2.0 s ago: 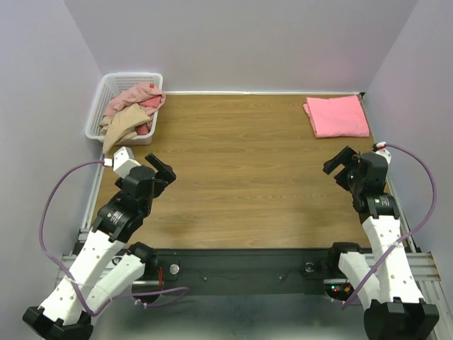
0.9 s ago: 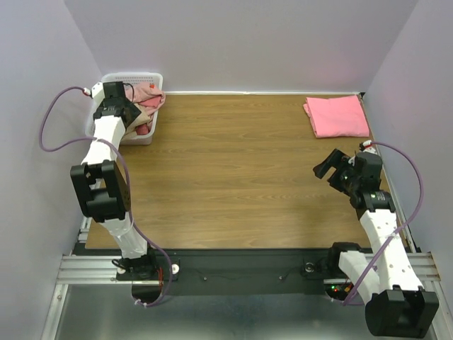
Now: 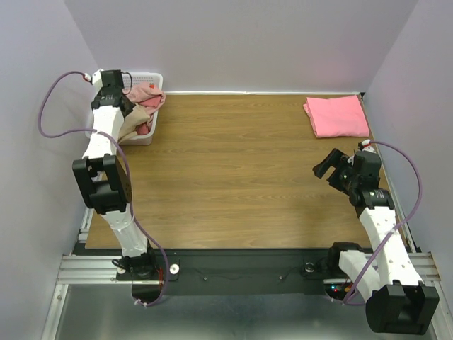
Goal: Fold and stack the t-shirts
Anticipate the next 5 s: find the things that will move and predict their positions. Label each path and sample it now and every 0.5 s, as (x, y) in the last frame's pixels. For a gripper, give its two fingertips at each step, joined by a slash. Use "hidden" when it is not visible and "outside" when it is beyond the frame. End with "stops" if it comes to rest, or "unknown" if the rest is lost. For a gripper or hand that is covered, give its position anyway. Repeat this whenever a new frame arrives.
tan t-shirt: (125, 124) (125, 123) (125, 122) (127, 119) (122, 98) (214, 142) (246, 183) (246, 183) (245, 181) (237, 167) (216, 142)
left gripper: (133, 107)/(130, 110) (132, 98)/(130, 101) (138, 112)/(126, 122) (134, 112)/(129, 117) (129, 70)/(127, 74) (194, 80)/(192, 85) (191, 120)/(179, 140) (185, 156)/(177, 173) (194, 168)/(191, 180) (189, 153)/(187, 156) (133, 109)/(131, 112)
right gripper: (315, 174)/(328, 182) (315, 174)/(328, 182) (315, 174)/(328, 182) (315, 174)/(328, 182) (315, 174)/(328, 182) (315, 174)/(328, 182) (311, 176)/(326, 184) (294, 197)/(310, 204) (293, 207)/(307, 215) (301, 173)/(303, 176) (325, 120)/(327, 124)

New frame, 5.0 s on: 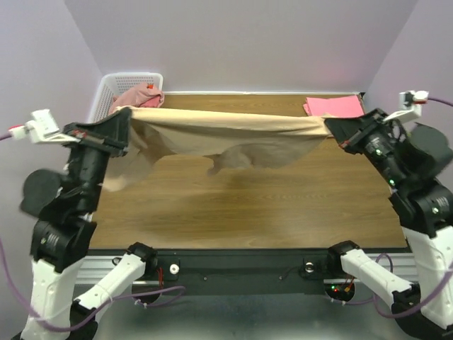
tan t-shirt: (214, 140) (231, 170) (244, 186) (247, 188) (247, 188) (248, 183) (250, 165) stops
left gripper: (131, 108)/(129, 112) (158, 113)/(156, 116) (182, 109)/(174, 120) (173, 135)/(161, 152) (165, 170)/(153, 188) (175, 141)/(164, 159) (176, 137)/(164, 156) (156, 157)/(145, 173) (159, 172)/(151, 186) (168, 182)/(166, 186) (166, 183)/(164, 186)
right gripper: (325, 120)/(327, 124) (329, 121)/(331, 125) (314, 131)/(321, 136) (296, 165)/(310, 172) (282, 196)/(298, 201) (276, 182)/(291, 185) (278, 155)/(290, 158) (292, 159)/(304, 165) (297, 174)/(309, 181) (297, 182)/(310, 188) (298, 195)/(311, 202)

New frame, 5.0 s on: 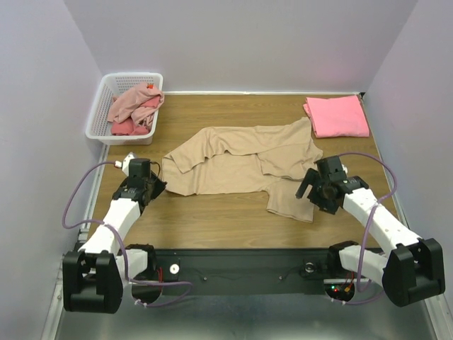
tan t-shirt: (252, 163) (252, 163) (252, 163) (242, 154) (242, 158) (246, 147) (233, 116) (245, 70) (246, 137) (245, 160) (245, 157)
left gripper: (166, 183)/(164, 186) (166, 182)/(164, 186) (166, 182)/(164, 186) (137, 139)/(136, 143) (95, 119)/(94, 123) (114, 94)/(114, 99) (140, 49)/(141, 56) (126, 58)/(126, 62) (162, 162)/(162, 166) (162, 198)/(161, 202) (159, 197)/(159, 200)
right gripper: (298, 196)/(311, 203) (301, 212)/(316, 224) (306, 210)/(309, 215) (332, 127)/(335, 132) (392, 83)/(394, 87) (377, 62)/(376, 67) (323, 28)/(321, 35) (358, 46)/(356, 52) (330, 149)/(330, 153) (316, 200)/(319, 203) (326, 191)/(328, 195)

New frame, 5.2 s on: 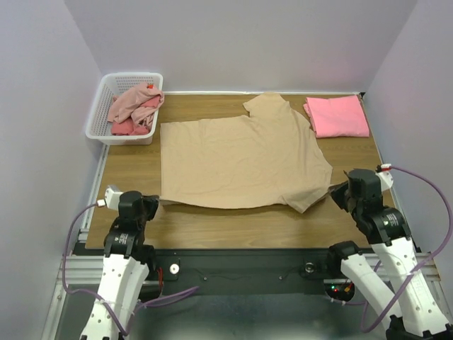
left gripper: (159, 196)/(158, 200) (146, 179)/(146, 183) (153, 199)/(152, 202) (155, 199)/(154, 202) (157, 191)/(156, 194) (158, 184)/(157, 187) (157, 177)/(156, 181) (160, 166)/(155, 166) (164, 164)/(147, 154) (169, 173)/(145, 158) (169, 175)/(146, 159)
right gripper: (329, 188)/(331, 193) (333, 175)/(334, 178) (325, 192)/(327, 195) (322, 186)/(324, 190) (315, 167)/(317, 170) (308, 151)/(310, 154) (303, 140)/(306, 142) (294, 139)/(301, 143) (281, 150)/(296, 156) (272, 158)/(290, 166) (266, 149)/(284, 159)

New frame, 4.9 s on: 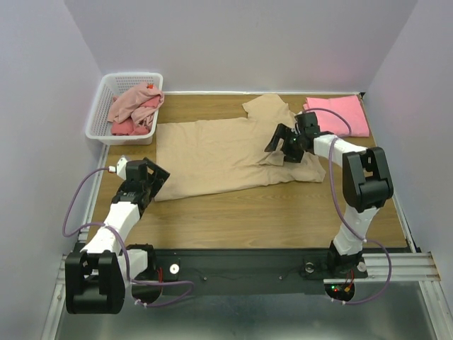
tan t-shirt: (239, 150) (239, 149) (238, 149) (238, 149) (239, 149) (246, 169) (247, 173) stops
left gripper: (169, 174)/(146, 159) (170, 176)/(147, 160) (171, 176)/(148, 159) (176, 166)/(154, 149) (188, 168)/(169, 149) (185, 179)/(164, 163) (179, 184)/(156, 167) (178, 160)/(156, 147) (188, 134)/(171, 138) (192, 126)/(173, 137) (188, 126)/(173, 136)
right gripper: (268, 150)/(285, 160) (261, 143)/(280, 152) (253, 128)/(269, 136) (270, 136)/(283, 141) (285, 154)/(300, 161) (299, 184)/(316, 195) (302, 182)/(318, 192) (301, 155)/(316, 163) (293, 126)/(305, 131) (287, 120)/(300, 122) (286, 118)/(298, 120)

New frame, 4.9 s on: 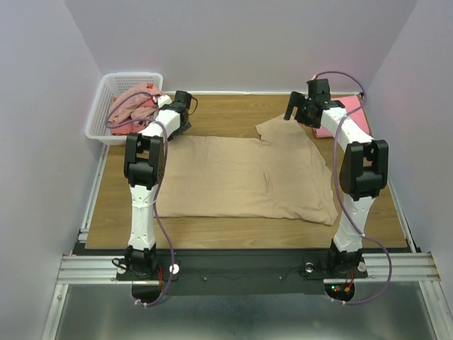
tan t-shirt: (248, 174) (248, 174) (248, 174) (248, 174) (248, 174) (247, 176) (245, 183) (243, 185) (244, 187) stops
left gripper: (190, 125)/(173, 136) (177, 134)/(173, 137) (177, 134)/(173, 137) (177, 135)/(172, 138) (176, 138)/(171, 141) (176, 148)/(171, 150) (171, 159)/(167, 161) (176, 138)/(173, 142) (173, 157)/(168, 161) (173, 163)/(170, 168) (176, 167)/(164, 178)
right gripper: (286, 119)/(298, 121) (283, 114)/(294, 116) (279, 109)/(290, 110) (275, 117)/(284, 118) (278, 119)/(283, 120) (290, 129)/(294, 131) (303, 151)/(306, 154) (309, 157)/(312, 160) (313, 163)/(316, 166) (311, 174)/(314, 179) (305, 191)/(315, 198)

